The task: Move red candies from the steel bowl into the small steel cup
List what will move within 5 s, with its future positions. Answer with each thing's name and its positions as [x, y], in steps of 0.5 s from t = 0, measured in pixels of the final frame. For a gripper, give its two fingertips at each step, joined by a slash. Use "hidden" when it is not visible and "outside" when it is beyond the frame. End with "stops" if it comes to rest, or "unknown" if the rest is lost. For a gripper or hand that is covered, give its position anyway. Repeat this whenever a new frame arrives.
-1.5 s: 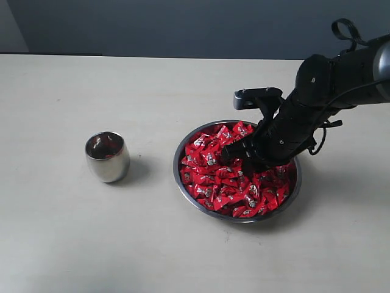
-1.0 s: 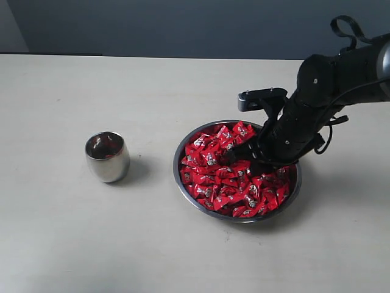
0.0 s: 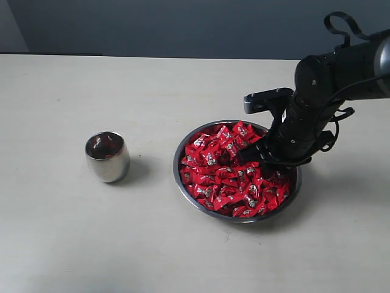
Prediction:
red wrapped candy: [279, 176] [279, 177] [278, 178] [278, 179] [277, 179] [277, 179] [277, 178] [277, 161] [273, 148] [254, 133] [226, 123]
robot's right gripper: [264, 175]/[281, 171] [263, 172]/[281, 167] [263, 177]/[281, 172] [268, 180]/[286, 175] [268, 180]/[286, 175] [272, 179]/[283, 176] [273, 179]/[282, 176] [271, 160]/[281, 157] [269, 146]/[277, 144] [258, 129]/[266, 128] [218, 117]/[225, 115]

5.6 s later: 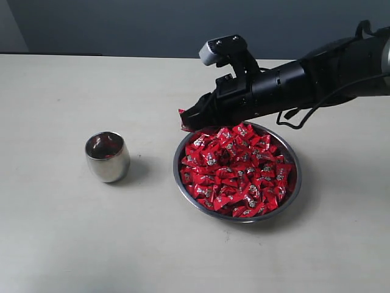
red wrapped candy: [186, 121] [140, 115] [104, 133] [101, 137] [105, 150] [107, 152] stops
robot's right gripper: [181, 120]/[187, 117] [134, 117]/[140, 113] [101, 133]/[107, 129] [100, 133]/[106, 129] [92, 141]/[104, 133] [91, 143]/[105, 134] [111, 123]/[118, 117] [156, 109]/[164, 103] [245, 80]/[255, 77] [287, 137]/[297, 135] [283, 152]/[293, 150]

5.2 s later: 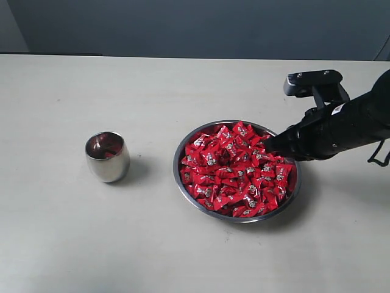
robot's right gripper: [280, 151]/[291, 149] [268, 148]/[282, 146] [261, 155]/[274, 153] [258, 152]/[271, 151] [252, 144]/[265, 144] [255, 148]/[268, 147] [258, 151]/[271, 150] [261, 161]/[274, 159] [260, 161]/[276, 159] [250, 159]/[271, 158] [251, 162]/[272, 161]

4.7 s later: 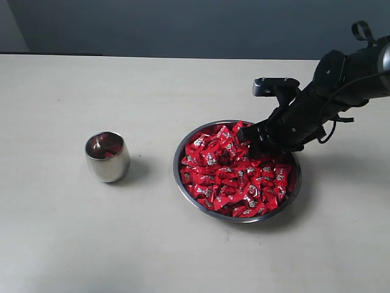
red wrapped candy: [275, 159] [276, 162] [277, 164] [276, 161] [276, 161] [274, 157] [273, 155] [273, 157] [273, 159] [274, 150] [282, 135]
robot's right gripper: [250, 155]/[271, 153] [251, 163]/[272, 162] [252, 163]/[271, 162] [252, 160]/[269, 159] [255, 161]/[266, 160] [257, 153]/[268, 152] [261, 147]/[268, 146] [260, 159]/[274, 157] [266, 160]/[274, 158] [267, 148]/[275, 146] [273, 133]/[282, 132]

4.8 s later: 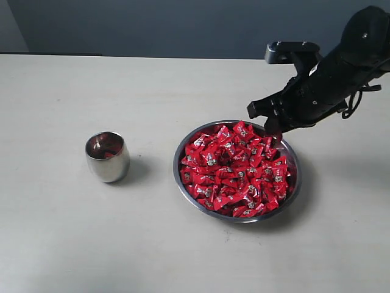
red wrapped candy: [276, 137] [290, 133] hidden hidden hidden hidden hidden hidden [105, 145] stops
robot's right gripper: [267, 130]/[276, 129] [279, 127]/[288, 126] [245, 133]/[253, 131] [195, 120]/[201, 117] [148, 125]/[153, 120] [112, 143]/[118, 138] [97, 131]/[103, 126] [95, 137]/[103, 131] [94, 131]/[107, 120] [193, 73]/[210, 64] [249, 90]/[260, 85]

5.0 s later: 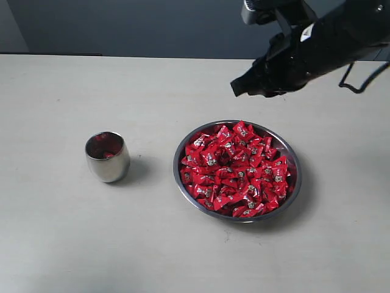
robot's right gripper: [249, 90]/[260, 85] [280, 137]/[295, 134] [270, 169]/[289, 165] [256, 191]/[274, 184] [258, 195]/[275, 187] [259, 198]/[276, 190] [264, 199]/[273, 194] [264, 185]/[273, 181] [260, 164]/[270, 161] [259, 163]/[269, 160] [256, 168]/[272, 162]

